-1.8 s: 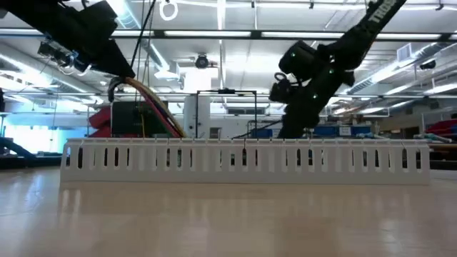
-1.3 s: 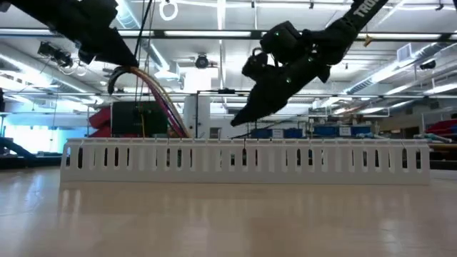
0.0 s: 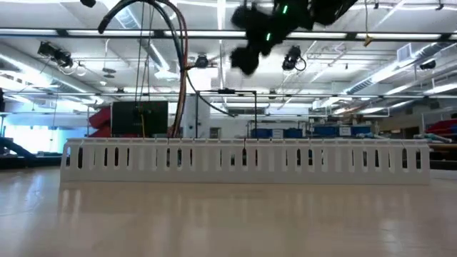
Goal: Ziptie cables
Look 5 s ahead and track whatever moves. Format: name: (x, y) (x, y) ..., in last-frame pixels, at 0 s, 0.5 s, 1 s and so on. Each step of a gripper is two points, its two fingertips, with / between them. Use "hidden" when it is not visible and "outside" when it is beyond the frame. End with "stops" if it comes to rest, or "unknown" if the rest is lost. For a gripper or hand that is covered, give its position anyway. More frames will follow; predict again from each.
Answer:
multicolored cable bundle: (179, 53) (177, 33) (187, 21) (205, 31) (221, 32) (233, 27) (239, 20) (225, 15) (209, 25) (193, 35) (206, 36)
right gripper: (243, 71)/(249, 74) (234, 31)/(241, 33) (207, 3)/(214, 1) (184, 30)/(197, 19) (195, 59)/(206, 45) (212, 57)/(222, 43) (229, 51)/(236, 36) (241, 51)/(237, 34) (242, 40)/(241, 26) (243, 29)/(246, 19) (231, 18)/(235, 10)

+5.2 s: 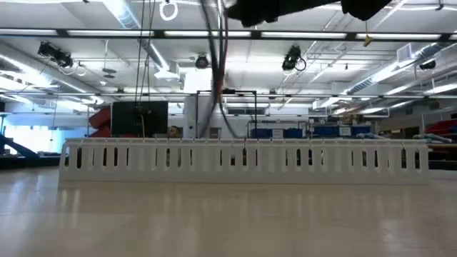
multicolored cable bundle: (216, 39) (146, 34) (172, 33) (186, 39) (188, 39) (188, 36) (193, 36) (206, 35) (225, 39) (198, 74) (208, 77)
white slotted cable duct: (243, 161) (243, 161) (243, 161) (243, 161) (243, 161) (243, 161) (243, 161) (243, 161) (243, 161) (246, 161) (259, 161)
left gripper: outside outside outside outside outside outside outside outside outside (120, 67)/(125, 63) (123, 80)/(127, 76)
right gripper: (225, 14)/(228, 9) outside (201, 33)/(207, 35) (198, 27)/(209, 40) (187, 35)/(204, 50) (183, 28)/(200, 42) (186, 28)/(202, 39) (201, 41)/(208, 45) (245, 66)/(249, 69) (275, 110)/(280, 111) (280, 107)/(285, 107)

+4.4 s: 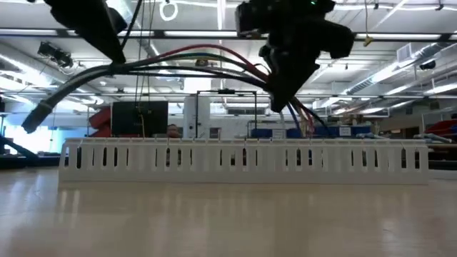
multicolored cable bundle: (196, 74) (206, 76) (216, 79) (234, 72) (261, 53) (261, 51) (259, 61) (255, 70) (263, 64) (271, 58) (275, 56)
white slotted cable duct: (243, 161) (256, 161) (269, 161) (288, 162) (311, 163) (311, 163) (310, 163) (307, 163) (310, 163) stops
left gripper: (120, 64)/(125, 61) (122, 77)/(127, 74) (124, 90)/(129, 87) (130, 96)/(135, 93) (140, 90)/(145, 86) (137, 80)/(144, 75) (115, 69)/(124, 60) (104, 71)/(109, 66) (128, 97)/(133, 92) (151, 122)/(156, 118) (165, 133)/(169, 127)
right gripper: (274, 111)/(279, 111) (279, 108)/(284, 108) (284, 105)/(290, 105) (298, 89)/(304, 88) (320, 60)/(327, 59) (314, 64)/(321, 62) (304, 70)/(311, 70) (313, 65)/(320, 64) (333, 46)/(342, 44) (354, 27)/(364, 25) (365, 17)/(375, 15)

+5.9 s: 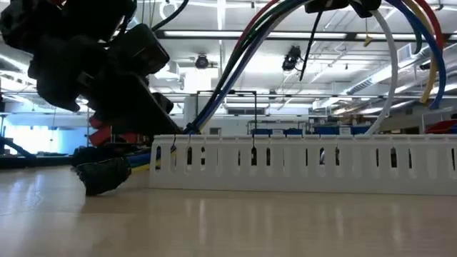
multicolored cable bundle: (275, 56) (274, 54) (272, 52) (275, 49) (278, 60) (270, 71) (263, 91) (256, 115) (250, 138) stops
white slotted cable duct: (313, 163) (311, 159) (309, 154) (302, 147) (285, 149) (269, 152) (253, 154) (237, 157) (221, 160) stops
left gripper: (177, 136)/(182, 131) (171, 136)/(177, 131) (165, 136)/(171, 130) (154, 130)/(161, 124) (135, 132)/(142, 126) (122, 138)/(130, 133) (110, 145)/(118, 141) (98, 154)/(106, 150) (86, 163)/(94, 159) stops
right gripper: (361, 17)/(371, 15) (365, 17)/(375, 14) (369, 16)/(379, 13) (383, 21)/(393, 19) (391, 43)/(399, 39) (363, 60)/(371, 57) (350, 81)/(358, 79) (342, 104)/(349, 103) (334, 126)/(341, 126) (314, 95)/(320, 94) (293, 63)/(298, 61)

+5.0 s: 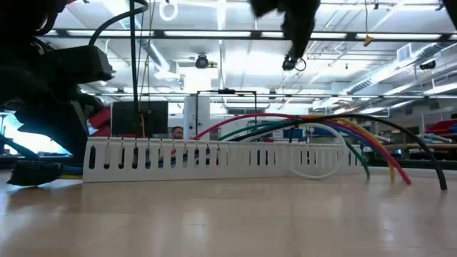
multicolored cable bundle: (250, 139) (250, 139) (250, 139) (250, 140) (241, 144) (232, 147) (228, 147) stops
white slotted cable duct: (218, 160) (216, 160) (214, 160) (213, 160) (207, 160) (198, 160) stops
left gripper: (84, 163)/(93, 159) (86, 164)/(95, 160) (88, 165)/(97, 161) (89, 164)/(98, 161) (81, 164)/(90, 161) (64, 164)/(73, 161) (53, 164)/(64, 161) (67, 147)/(81, 144) (110, 133)/(118, 130) (112, 146)/(120, 143) (104, 157)/(113, 153)
right gripper: (293, 63)/(298, 61) (335, 30)/(341, 30) (332, 100)/(339, 100) (307, 148)/(314, 148) (296, 142)/(304, 148) (295, 138)/(304, 150) (295, 138)/(306, 155) (296, 138)/(307, 158) (296, 138)/(308, 157) (297, 138)/(309, 157) (298, 138)/(312, 156)

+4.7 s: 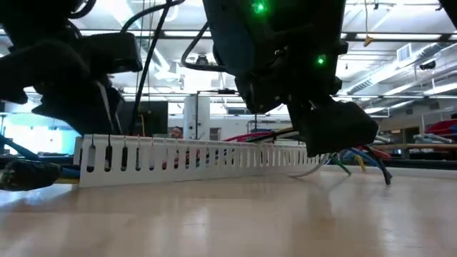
multicolored cable bundle: (228, 148) (229, 147) (232, 146) (239, 146) (235, 145) (227, 146) (222, 148) (220, 148) (217, 147) (213, 147) (206, 148)
white slotted cable duct: (194, 160) (198, 160) (203, 160) (204, 160) (201, 159) (194, 159) (185, 159) (179, 159) (177, 159) (175, 159) (170, 159)
left gripper: (109, 154)/(117, 151) (104, 156)/(113, 153) (104, 155)/(113, 151) (102, 154)/(111, 151) (99, 154)/(107, 151) (94, 155)/(102, 151) (82, 156)/(91, 152) (76, 156)/(84, 153) (74, 156)/(83, 153) (72, 156)/(81, 153) (68, 156)/(77, 153)
right gripper: (298, 138)/(310, 156) (297, 137)/(312, 155) (293, 134)/(313, 153) (277, 156)/(296, 171) (269, 175)/(272, 184) (298, 144)/(300, 150) (300, 119)/(304, 121) (293, 122)/(297, 122) (295, 134)/(298, 135) (295, 143)/(298, 145) (287, 143)/(291, 144)

